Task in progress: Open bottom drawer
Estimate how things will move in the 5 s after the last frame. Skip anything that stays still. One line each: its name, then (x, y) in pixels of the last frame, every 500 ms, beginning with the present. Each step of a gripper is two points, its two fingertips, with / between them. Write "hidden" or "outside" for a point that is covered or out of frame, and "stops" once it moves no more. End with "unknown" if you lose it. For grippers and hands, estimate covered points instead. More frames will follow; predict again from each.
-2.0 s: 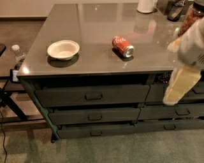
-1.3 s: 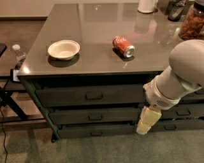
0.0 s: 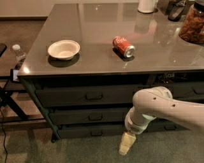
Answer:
robot gripper with yellow fingers: (122, 153)/(130, 110) (121, 155)/(129, 113) (116, 159)/(125, 122) (113, 161)/(122, 128) (111, 160)/(120, 129) (109, 158)/(119, 130) (108, 157)/(119, 130) (108, 156)/(118, 130) (106, 152)/(116, 130) (106, 151)/(116, 129) (106, 149)/(116, 128)

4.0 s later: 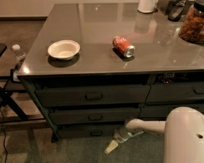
dark gray drawer with black handle: (95, 115) (95, 115) (95, 115) (95, 115) (95, 115) (95, 115) (95, 115) (95, 116) (96, 123) (96, 124) (96, 126)
robot gripper with yellow fingers: (106, 152)/(116, 130) (106, 151)/(116, 129) (106, 149)/(116, 128) (106, 148)/(115, 127) (106, 146)/(115, 126) (105, 144)/(114, 124) (104, 144)/(114, 124) (104, 146)/(114, 125) (106, 151)/(115, 131) (107, 151)/(115, 131) (107, 154)/(116, 133)

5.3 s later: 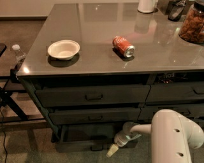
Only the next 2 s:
dark gray drawer with black handle: (96, 128) (96, 136) (96, 140) stops
robot gripper with yellow fingers: (108, 156)/(117, 135) (109, 161)/(119, 141) (112, 162)/(121, 144) (115, 162)/(123, 147) (117, 162)/(125, 149)

